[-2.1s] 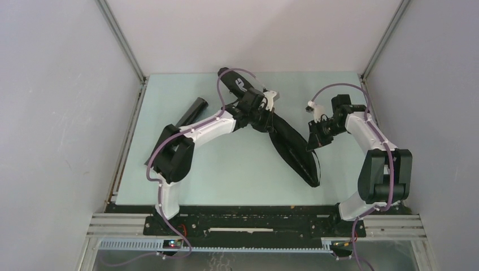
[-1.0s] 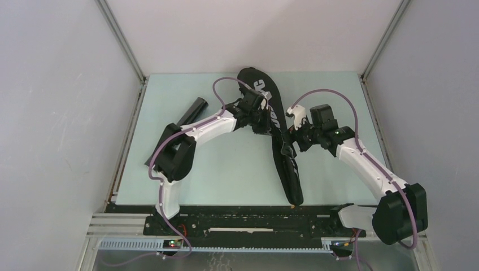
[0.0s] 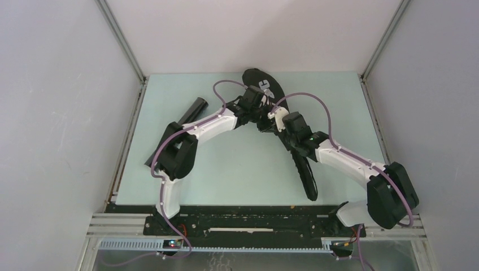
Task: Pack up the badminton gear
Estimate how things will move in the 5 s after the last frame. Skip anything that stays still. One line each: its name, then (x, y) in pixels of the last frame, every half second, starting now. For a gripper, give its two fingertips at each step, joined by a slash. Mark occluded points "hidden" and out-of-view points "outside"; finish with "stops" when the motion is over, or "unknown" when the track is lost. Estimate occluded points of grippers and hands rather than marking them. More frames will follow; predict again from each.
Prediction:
black Crossway racket bag: (281, 126) (291, 129) (288, 137) (278, 149) (279, 149) (279, 142) (278, 125) (268, 129) stops
robot's left gripper: (282, 130)/(282, 130) (275, 127)/(285, 126) (240, 119)/(247, 134) (220, 126)/(216, 143) (219, 127)/(218, 133) (220, 131)/(220, 132) (219, 134)/(220, 137) (224, 140)/(224, 143) (225, 141)/(226, 144) stops
robot's right gripper: (286, 140)/(288, 138) (301, 137)/(301, 137) (299, 152)/(299, 152) (295, 159)/(295, 159) (298, 160)/(298, 160) (299, 149)/(302, 146) (284, 130)/(293, 118) (262, 121)/(270, 109) (245, 141)/(251, 133) (240, 141)/(246, 136) (241, 139)/(246, 136)

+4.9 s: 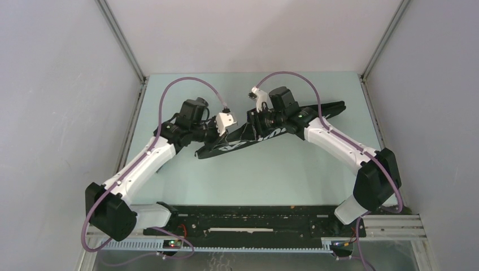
robot's left gripper: (228, 142)/(229, 144) (229, 142)/(230, 144) (231, 141)/(231, 143) (231, 139)/(231, 142) (223, 137)/(224, 140) (209, 142)/(210, 144) (201, 144)/(201, 147) stops
robot's right gripper: (241, 139)/(246, 136) (243, 138)/(245, 137) (247, 135)/(247, 135) (263, 129)/(263, 129) (291, 122)/(291, 122) (319, 125)/(319, 125) (349, 133)/(349, 133) (347, 136)/(347, 136) (345, 140)/(345, 140) stops

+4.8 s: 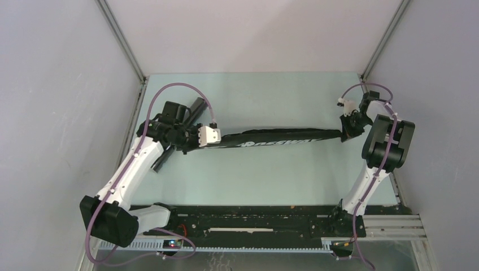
black Crossway racket bag: (262, 138) (263, 138) (264, 139) (263, 137) (261, 129) (262, 123) (259, 128) (256, 133) stops
robot's left gripper: (203, 145)/(203, 147) (204, 145)/(204, 147) (207, 145)/(207, 147) (208, 144)/(209, 146) (213, 152)/(213, 154) (222, 151)/(223, 154) (214, 157)/(218, 176) (190, 129)/(205, 145) (145, 107)/(171, 108) (146, 111)/(173, 115) (147, 112)/(174, 116)
robot's right gripper: (343, 140)/(343, 140) (343, 131)/(358, 125) (299, 139)/(306, 122) (296, 140)/(297, 136) (284, 118)/(287, 111) (292, 125)/(300, 107) (300, 129)/(312, 113) (308, 120)/(328, 109) (326, 113)/(348, 109) (324, 122)/(345, 114) (324, 122)/(345, 114)

